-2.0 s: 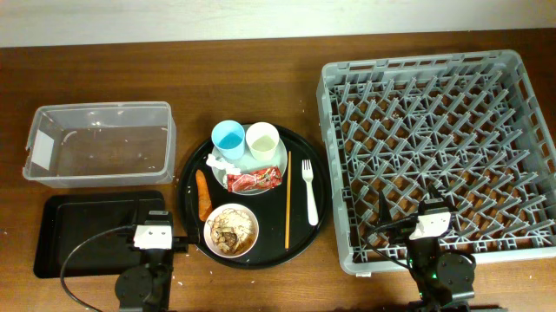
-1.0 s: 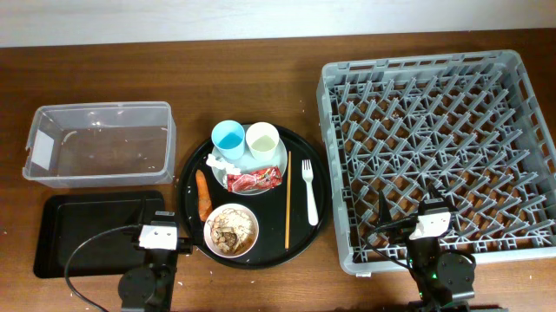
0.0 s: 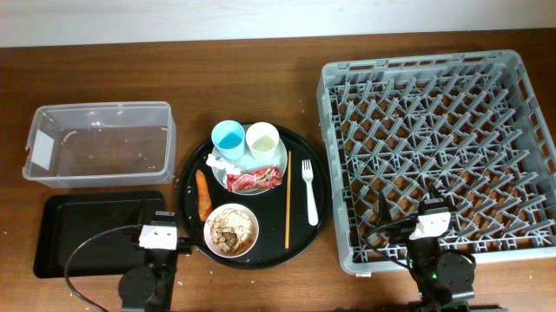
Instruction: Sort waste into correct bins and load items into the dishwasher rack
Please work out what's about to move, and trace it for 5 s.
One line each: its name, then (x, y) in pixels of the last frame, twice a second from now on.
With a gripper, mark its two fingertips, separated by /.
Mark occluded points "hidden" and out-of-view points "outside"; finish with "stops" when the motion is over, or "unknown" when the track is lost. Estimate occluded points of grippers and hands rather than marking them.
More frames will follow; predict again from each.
crumpled white napkin: (223, 166) (223, 166) (223, 166) hidden hidden hidden hidden hidden hidden (208, 178) (208, 178)
orange carrot: (203, 196) (203, 196) (203, 196) (203, 196) hidden (203, 196) (202, 208) stops
brown food lump: (228, 239) (228, 239) (228, 239) (228, 239) (228, 239) (228, 239) (239, 244) stops
blue cup: (228, 139) (228, 139) (228, 139) (228, 139) (228, 139) (228, 139) (210, 152) stops
cream cup: (262, 140) (262, 140) (262, 140) (262, 140) (262, 140) (262, 140) (242, 143) (241, 142) stops
pale grey plate: (249, 160) (249, 160) (249, 160) (249, 160) (249, 160) (249, 160) (232, 169) stops
white plastic fork: (310, 192) (310, 192) (310, 192) (310, 192) (310, 192) (310, 192) (306, 179) stops
robot's left gripper: (147, 196)/(195, 200) (147, 195)/(199, 206) (205, 164)/(241, 182) (237, 180)/(256, 186) (247, 188)/(262, 200) (255, 187)/(261, 193) (254, 176)/(258, 179) (229, 177)/(241, 185) (235, 180)/(248, 188) (245, 171)/(245, 171) (111, 132)/(111, 132)

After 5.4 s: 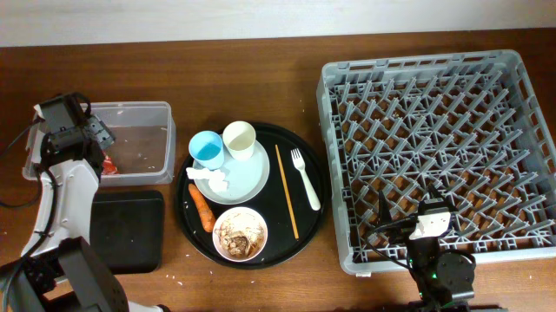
crumpled white napkin: (208, 178) hidden hidden hidden hidden hidden hidden hidden hidden hidden (130, 164)
robot's left gripper: (71, 146)/(97, 130) (168, 178)/(198, 172) (204, 185)/(228, 181) (208, 183)/(221, 181) (216, 183)/(216, 183) (186, 166)/(186, 166) (125, 150)/(127, 149) (121, 138)/(124, 136) (111, 143)/(141, 127) (124, 142)/(164, 130) (193, 215)/(209, 214)

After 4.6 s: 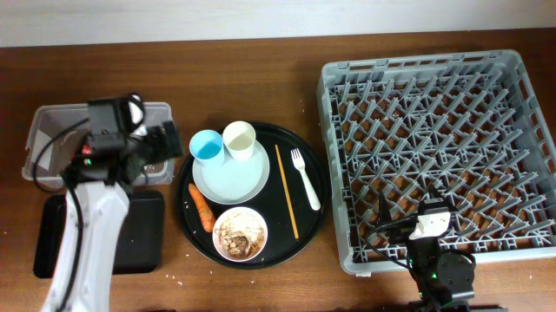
orange carrot: (202, 208) hidden hidden (201, 209) (199, 212) (196, 210) (155, 221) (105, 235) (84, 240) stops
robot's left gripper: (130, 146)/(173, 133) (200, 219)/(208, 219) (186, 216)/(217, 204) (191, 216)/(205, 209) (195, 219)/(209, 212) (194, 225)/(203, 221) (150, 194)/(159, 187) (86, 240)/(89, 230) (66, 245)/(82, 202) (208, 184)/(224, 182) (276, 235)/(286, 239)

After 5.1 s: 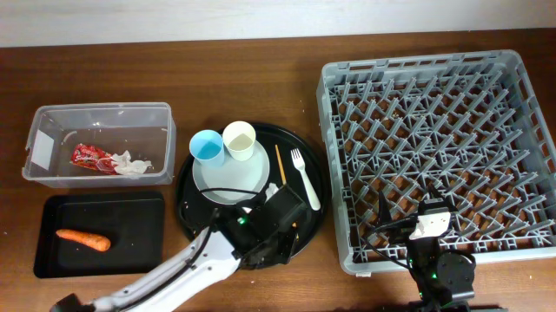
robot's left gripper: (275, 239)/(285, 242) (260, 238)/(270, 241) (259, 240)/(269, 243) (262, 242)/(265, 243) (228, 223)/(245, 225) (232, 241)/(248, 243) (239, 234)/(247, 235) (246, 237)/(253, 237) (239, 225)/(248, 225) (236, 242)/(254, 240) (243, 240)/(259, 240)

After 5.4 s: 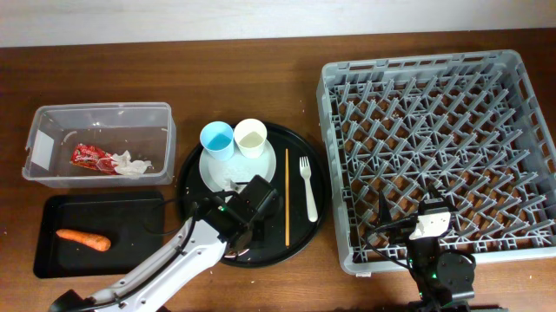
pink bowl: (230, 230) (230, 230) hidden hidden (230, 230) (230, 230) (230, 230) (230, 230) (230, 230) hidden (136, 220)
rice and peanut shells: (232, 231) (232, 231) hidden hidden (232, 231) (232, 231) (232, 231) (232, 231) (232, 231) hidden (137, 221)
robot's left gripper: (231, 234)/(252, 234) (230, 234)/(247, 233) (227, 236)/(244, 236) (230, 237)/(242, 236) (232, 228)/(236, 227) (148, 216)/(152, 213) (109, 242)/(122, 227) (225, 218)/(244, 220) (252, 235)/(258, 237) (250, 232)/(250, 232) (168, 207)/(168, 207)

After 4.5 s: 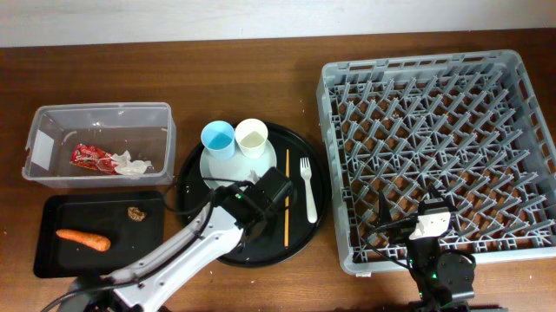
pink bowl: hidden (136, 220) (122, 216) (108, 212) (100, 206) (96, 198) (189, 211) (227, 227) (231, 230) stops
rice and peanut shells: hidden (137, 221) (130, 228) (123, 235) stops
blue cup: (218, 139) (218, 139) (218, 139) (218, 139) (218, 139) (218, 139) (218, 139) (218, 139) (219, 139) (219, 139) (212, 127)
robot's left gripper: (250, 232)/(250, 232) (168, 207)/(168, 207) (121, 197)/(121, 197) (112, 191)/(112, 191) (99, 201)/(99, 201) (99, 203)/(99, 203) (213, 185)/(213, 185) (243, 231)/(259, 234) (193, 134)/(201, 132) (208, 147)/(208, 147) (211, 136)/(211, 136)

